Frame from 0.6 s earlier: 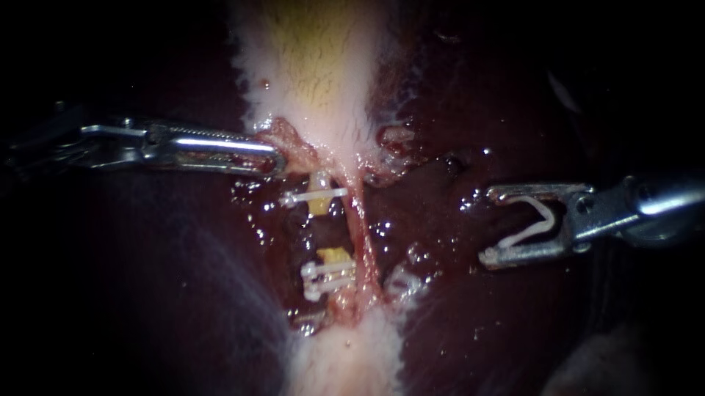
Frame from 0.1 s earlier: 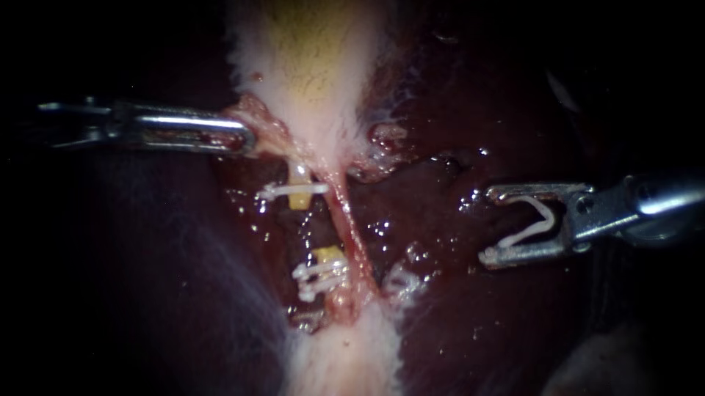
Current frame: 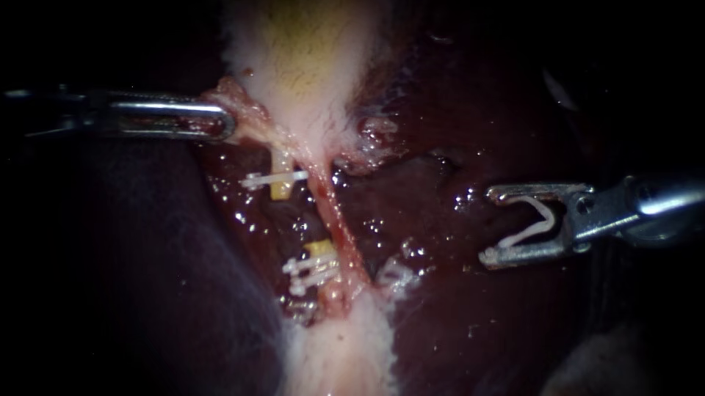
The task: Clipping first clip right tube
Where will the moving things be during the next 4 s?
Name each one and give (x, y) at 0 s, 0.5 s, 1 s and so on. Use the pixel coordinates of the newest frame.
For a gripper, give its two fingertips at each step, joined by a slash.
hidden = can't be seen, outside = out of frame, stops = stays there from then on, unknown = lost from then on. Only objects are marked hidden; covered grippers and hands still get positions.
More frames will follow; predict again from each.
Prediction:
white plastic clip: (533, 222) (474, 227) (415, 232) (356, 238) (340, 260) (337, 283) (337, 305) (331, 310) (325, 305)
right gripper: (485, 194)/(480, 259) (431, 200)/(423, 264) (377, 207)/(366, 270) (324, 213)/(310, 276) (306, 240)/(286, 296) (302, 268)/(287, 320) (306, 292)/(290, 344) (295, 305)/(281, 337) (281, 311)/(277, 323)

